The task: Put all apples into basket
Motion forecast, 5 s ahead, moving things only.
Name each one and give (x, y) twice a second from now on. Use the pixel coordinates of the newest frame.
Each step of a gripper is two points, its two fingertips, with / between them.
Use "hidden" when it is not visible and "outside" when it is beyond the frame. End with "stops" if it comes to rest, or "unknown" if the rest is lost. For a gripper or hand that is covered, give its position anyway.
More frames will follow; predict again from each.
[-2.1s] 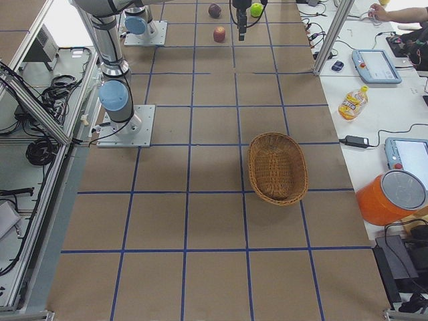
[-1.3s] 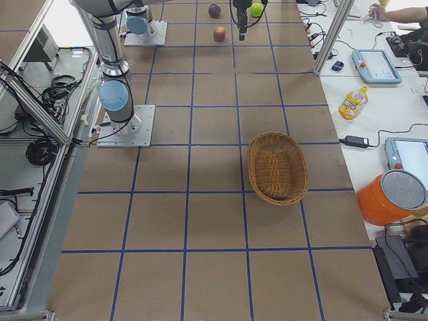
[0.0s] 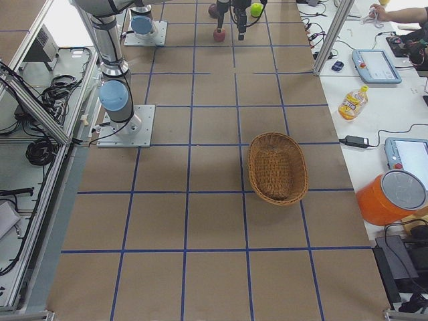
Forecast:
red-yellow apple: (219, 34) (219, 34) (219, 34) (220, 35) (224, 38) (228, 46) (231, 63) (231, 70) stops
robot's left gripper: (219, 24)/(218, 32) (219, 28)/(218, 35) (218, 29)/(219, 37) (219, 28)/(220, 36) (218, 31)/(218, 37) (227, 42)/(225, 48) (229, 63)/(227, 68) (235, 63)/(233, 70) (242, 29)/(241, 36) (231, 2)/(228, 10) outside/(213, 4)
robot's right gripper: (239, 29)/(241, 40) (239, 29)/(240, 40) (239, 29)/(240, 40) (238, 29)/(240, 40) (239, 29)/(240, 40) (239, 29)/(240, 40) (238, 29)/(240, 40) (239, 29)/(240, 40) (243, 31)/(245, 42) (243, 44)/(245, 55) (234, 63)/(236, 73)

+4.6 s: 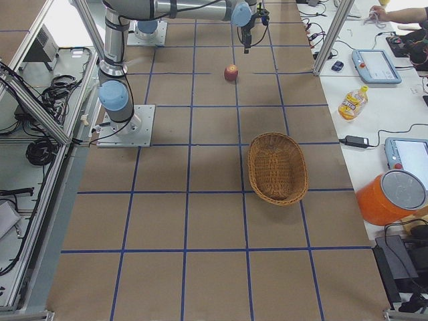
red-yellow apple: (231, 73) (231, 73) (231, 73) (233, 75) (245, 85) (256, 114) (267, 143) (275, 163) stops
dark purple apple: hidden hidden hidden (218, 10) (227, 11) (229, 31) (230, 52) (232, 66) stops
robot's left gripper: outside/(225, 7) outside/(212, 5) (216, 8)/(212, 13) (222, 7)/(218, 12) (234, 16)/(231, 22) (236, 39)/(235, 45) (233, 58)/(232, 65) (231, 63)/(231, 71) (242, 39)/(243, 47) (251, 12)/(249, 18) (256, 6)/(253, 13)
robot's right gripper: (241, 48)/(244, 59) (233, 65)/(235, 75) (231, 70)/(233, 80) (239, 72)/(239, 81) (258, 96)/(258, 107) (272, 141)/(276, 154) (276, 152)/(281, 167) (272, 138)/(278, 156) (261, 94)/(265, 109) (243, 59)/(243, 71) (234, 54)/(232, 64)

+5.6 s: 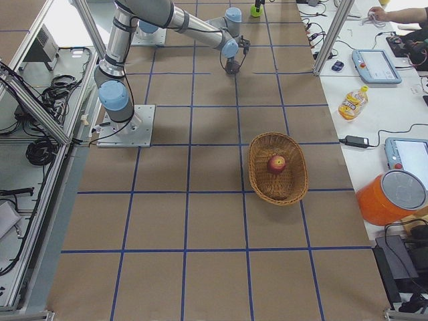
dark purple apple: (232, 67) (244, 87) (255, 107) (267, 126) (267, 135) (267, 143) stops
green apple: (256, 10) (257, 12) (258, 14) (259, 15) (253, 37) (247, 61) (245, 68) (245, 68) (245, 68) (245, 68) (247, 71)
robot's left gripper: (261, 6)/(257, 12) (258, 5)/(253, 12) (256, 7)/(251, 12) (259, 11)/(256, 16) (255, 41)/(255, 49) (243, 61)/(245, 69) (246, 49)/(248, 58) (248, 13)/(248, 19) outside stops
robot's right gripper: (230, 63)/(228, 73) (233, 65)/(232, 73) (250, 72)/(250, 82) (262, 120)/(265, 133) (266, 138)/(272, 152) (266, 131)/(274, 147) (257, 93)/(262, 109) (247, 61)/(246, 74) (242, 54)/(239, 65) (245, 59)/(243, 70) (244, 62)/(243, 73)

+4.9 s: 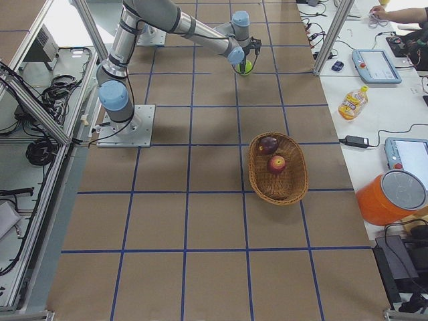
green apple: (245, 68) (253, 81) (262, 94) (274, 129) (287, 170) (287, 181) (285, 186) (284, 190) stops
robot's right gripper: (244, 62)/(242, 73) (250, 61)/(249, 72) (263, 93)/(264, 107) (278, 134)/(282, 150) (287, 165)/(293, 183) (288, 163)/(295, 183) (276, 111)/(284, 132) (266, 44)/(267, 62) (245, 32)/(245, 47) (235, 37)/(235, 51) (239, 36)/(240, 50)

